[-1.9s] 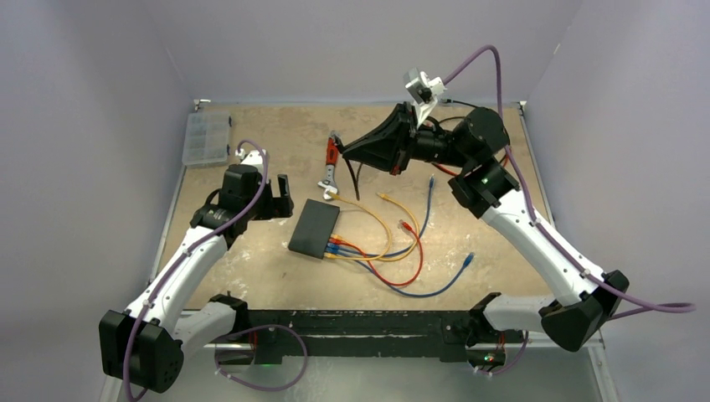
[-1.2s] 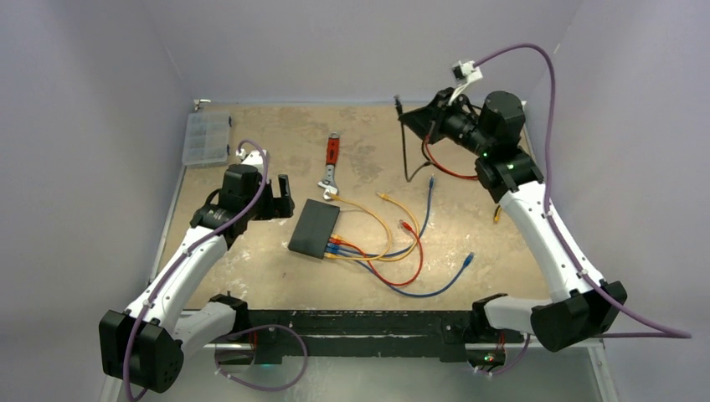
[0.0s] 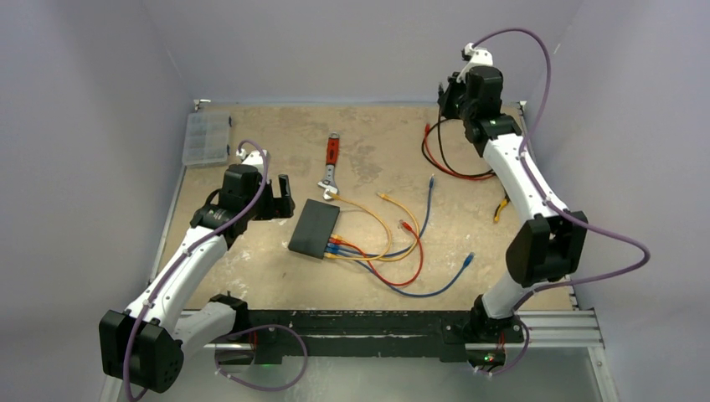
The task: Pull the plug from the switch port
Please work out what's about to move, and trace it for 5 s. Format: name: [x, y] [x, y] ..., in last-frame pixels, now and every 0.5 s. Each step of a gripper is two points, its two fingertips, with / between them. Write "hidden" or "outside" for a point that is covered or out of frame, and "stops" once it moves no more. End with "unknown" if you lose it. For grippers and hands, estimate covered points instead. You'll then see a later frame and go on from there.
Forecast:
robot's left gripper: [262, 206]/[294, 205] [262, 206]/[294, 205] [262, 206]/[294, 204] [263, 206]/[294, 205] [263, 207]/[295, 206] [273, 214]/[302, 211] [282, 227]/[308, 222] [285, 232]/[308, 226] [290, 235]/[307, 232] stops
robot's right gripper: [442, 100]/[442, 100] [436, 105]/[436, 105] [431, 102]/[448, 104] [417, 110]/[442, 112] [391, 158]/[412, 157] [356, 198]/[373, 190] [352, 217]/[363, 212] [348, 234]/[356, 230] [342, 238]/[348, 236] [336, 238]/[340, 237] [331, 237]/[335, 235]

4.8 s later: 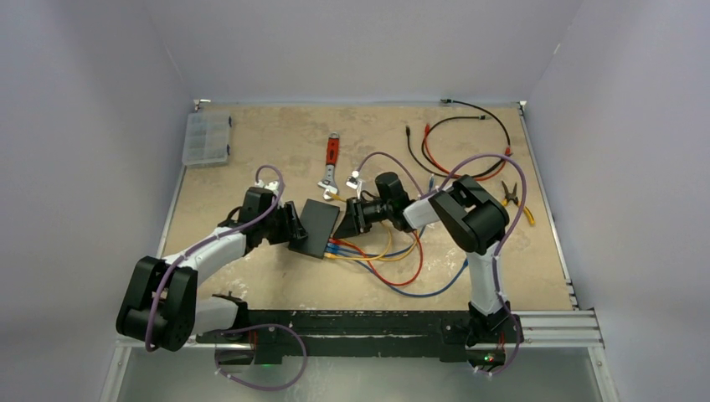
black network switch: [314, 229] [314, 229] [314, 229] [314, 229] [314, 229] [314, 229] [314, 229] [318, 228] [322, 227] [329, 222] [333, 220]
yellow ethernet cable: [363, 231] [363, 231] [363, 231] [363, 231] [363, 231] [363, 231] [363, 231] [366, 233] [369, 234] [374, 233] [377, 235]
red ethernet cable: [386, 257] [386, 257] [386, 257] [386, 257] [386, 257] [386, 257] [386, 257] [389, 259] [393, 261] [398, 262] [399, 266]
robot's left gripper: [294, 236]/[307, 233] [294, 236]/[307, 233] [294, 235]/[307, 233] [290, 232]/[312, 230] [307, 232]/[332, 238] [306, 238]/[327, 245] [309, 239]/[326, 244] [316, 237]/[332, 242] [318, 237]/[334, 241] [323, 235]/[339, 239] [326, 233]/[343, 237]
robot's right gripper: [333, 237]/[336, 236] [330, 236]/[332, 235] [331, 236]/[332, 235] [331, 236]/[332, 236] [331, 236]/[332, 236] [331, 236]/[332, 236] [332, 236]/[333, 235] [342, 235]/[343, 234] [345, 235]/[346, 234] [350, 232]/[351, 232] [357, 232]/[359, 231]

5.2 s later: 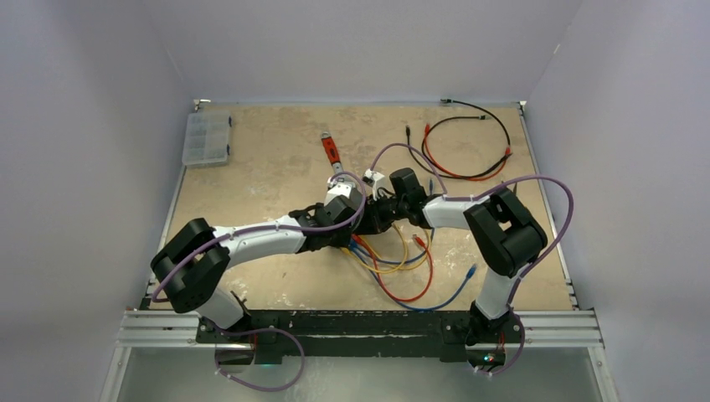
black network switch: [334, 219] [328, 219] [317, 235] stops
yellow ethernet cable: [397, 239] [393, 239] [387, 239] [387, 239] [388, 240] [389, 242] [390, 241] [392, 237] [393, 235] [393, 235] [387, 228]
yellow ethernet cable: [378, 237] [376, 236] [368, 245] stops
red ethernet cable: [399, 268] [395, 267] [385, 275] stops
blue ethernet cable: [403, 233] [402, 231] [389, 238] stops
robot's left gripper: [326, 233]/[343, 236] [309, 227]/[335, 234] [310, 233]/[333, 241] [311, 238]/[332, 247] [313, 239]/[330, 246] [316, 239]/[331, 244] [316, 238]/[333, 245] [317, 237]/[344, 245] [310, 223]/[332, 221] [309, 216]/[328, 214] [305, 218]/[324, 216]
robot's right gripper: [357, 232]/[359, 231] [347, 233]/[349, 232] [333, 247]/[334, 246] [333, 247]/[334, 246] [334, 247]/[334, 246] [344, 254]/[345, 253] [353, 222]/[354, 221] [358, 215]/[367, 209] [358, 227]/[369, 220] [362, 234]/[366, 231] [358, 229]/[358, 229]

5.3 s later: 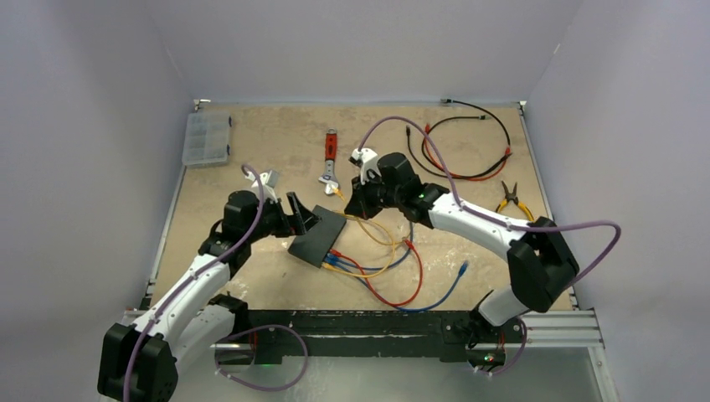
yellow ethernet cable: [377, 220] [366, 198] [372, 180] [377, 174] [383, 172] [390, 171] [397, 171] [390, 178] [374, 191] [357, 203] [349, 195]
robot's left gripper: [298, 219]/[320, 218] [286, 213]/[312, 211] [266, 199]/[297, 199] [261, 202]/[293, 202] stops
robot's right gripper: [346, 210]/[346, 210] [340, 186]/[340, 185] [354, 164]/[354, 164] [362, 159]/[362, 159] [370, 159]/[370, 159] [374, 159]/[374, 159] [379, 161]/[379, 161] [384, 158]/[384, 158] [371, 144]/[371, 144] [338, 193]/[338, 193] [334, 198]/[334, 198]

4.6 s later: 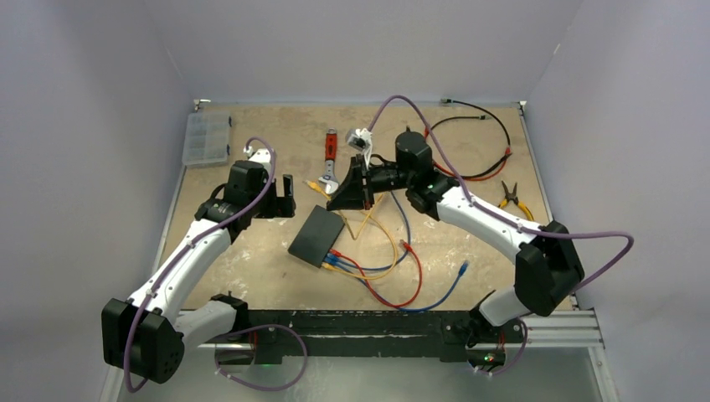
yellow ethernet cable: [353, 207] [347, 191] [382, 172] [418, 153] [448, 138] [449, 144] [448, 146] [448, 152] stops
robot's left gripper: [263, 204]/[294, 205] [263, 205]/[294, 205] [263, 205]/[294, 205] [263, 205]/[294, 205] [263, 205]/[295, 205] [264, 205]/[295, 206] [264, 205]/[296, 206] [265, 206]/[296, 207] [265, 206]/[296, 207] [266, 206]/[298, 207] [282, 230]/[309, 226]
robot's right gripper: [328, 204]/[328, 204] [339, 194]/[339, 194] [370, 133]/[370, 133] [410, 118]/[410, 117] [426, 102]/[426, 102] [427, 108]/[427, 108] [424, 115]/[426, 115] [423, 114]/[445, 118] [405, 134]/[426, 136] [379, 173]/[396, 171] [352, 217]/[365, 209]

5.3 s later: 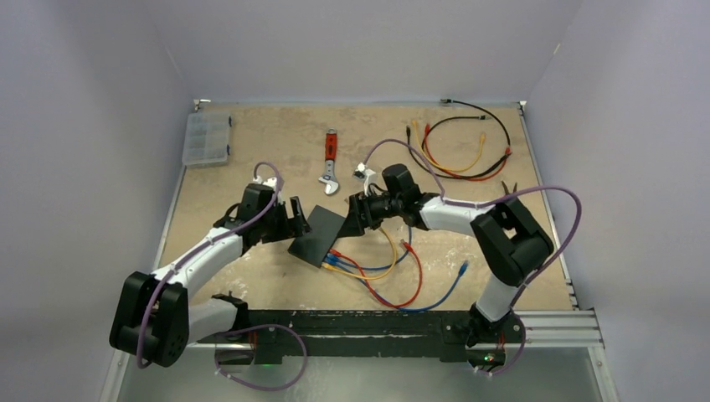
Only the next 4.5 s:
blue ethernet cable: [398, 288] [407, 288] [413, 288] stops
robot's left gripper: [286, 234]/[310, 229] [301, 242]/[318, 239] [299, 245]/[319, 241] [298, 243]/[316, 241] [303, 244]/[317, 242] [305, 243]/[318, 242] [305, 243]/[318, 241] [305, 243]/[318, 241] [305, 243]/[318, 241] [300, 236]/[323, 237]
robot's right gripper: [339, 233]/[349, 227] [335, 239]/[345, 234] [337, 240]/[349, 234] [351, 250]/[359, 246] [349, 254]/[353, 252] [345, 253]/[348, 252] [341, 251]/[343, 251] stops

